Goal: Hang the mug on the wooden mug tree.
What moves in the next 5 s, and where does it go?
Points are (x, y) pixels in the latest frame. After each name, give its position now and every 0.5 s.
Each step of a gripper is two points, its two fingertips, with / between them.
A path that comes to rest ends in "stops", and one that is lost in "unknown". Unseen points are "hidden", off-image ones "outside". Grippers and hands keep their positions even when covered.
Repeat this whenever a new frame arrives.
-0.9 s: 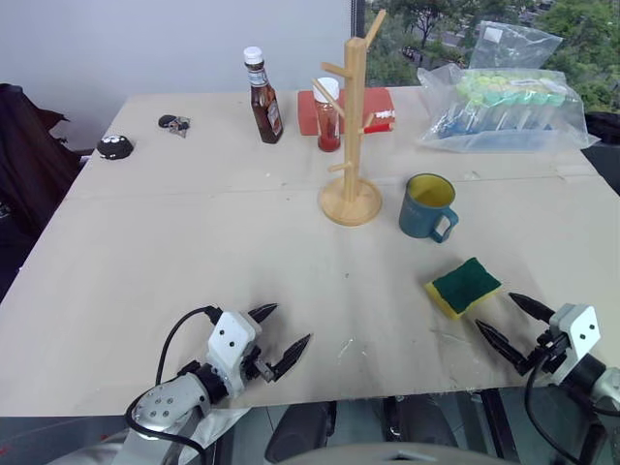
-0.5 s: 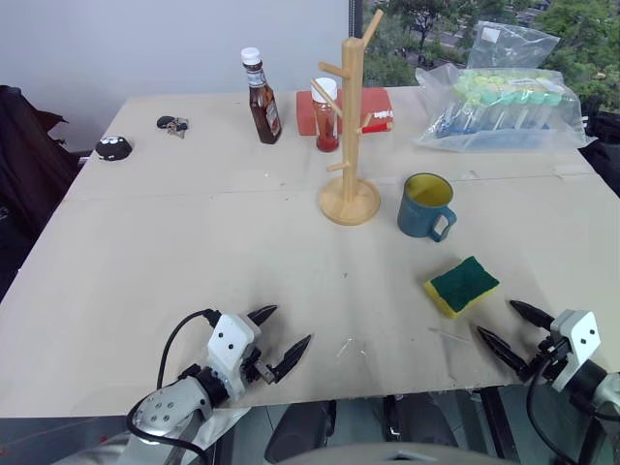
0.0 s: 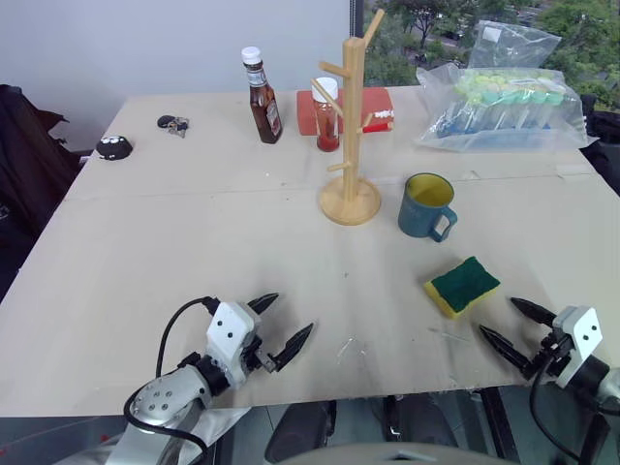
green and yellow sponge: (463, 288) (463, 288) (472, 284) (506, 258) (548, 219) (552, 218) (555, 220) (553, 219) stops
blue mug with yellow interior: (427, 206) (427, 206) (427, 206) (426, 205) (423, 204) (421, 203) (422, 205) (417, 211) (412, 218) (405, 210) (395, 184)
wooden mug tree: (351, 136) (351, 136) (351, 136) (350, 135) (344, 132) (342, 131) stops
left gripper: (279, 294)/(314, 323) (298, 281)/(326, 325) (315, 282)/(338, 336) (340, 270)/(358, 335) (354, 243)/(372, 305) (328, 248)/(346, 302) (320, 241)/(339, 295) (319, 238)/(339, 290) (318, 234)/(339, 286) (312, 225)/(338, 272) (295, 208)/(333, 246)
right gripper: (479, 325)/(511, 297) (467, 278)/(495, 253) (475, 280)/(491, 265) (510, 260)/(515, 254) (537, 224)/(551, 216) (476, 230)/(523, 212) (420, 243)/(461, 231) (425, 234)/(453, 224) (430, 225)/(445, 217) (424, 204)/(433, 197) (403, 164)/(410, 157)

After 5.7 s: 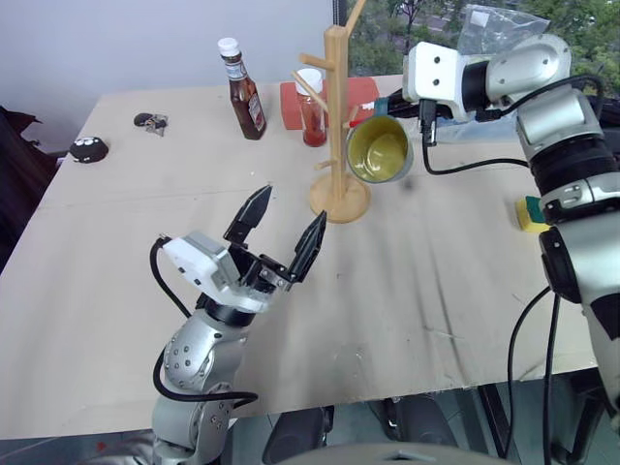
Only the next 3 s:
blue mug with yellow interior: (380, 146) (376, 139) (390, 148) (371, 155) (372, 157) stops
wooden mug tree: (338, 129) (343, 126) (345, 127) (345, 127) (348, 130) stops
left gripper: (271, 184)/(325, 210) (273, 184)/(327, 210) (277, 185)/(329, 211) (277, 193)/(328, 219) (275, 235)/(321, 259) (273, 276)/(314, 298) (273, 294)/(311, 316)
right gripper: (375, 108)/(378, 101) (370, 102)/(375, 82) (372, 110)/(384, 43) (372, 123)/(387, 59) (403, 187)/(414, 147) (434, 251)/(442, 234) (450, 277)/(452, 274)

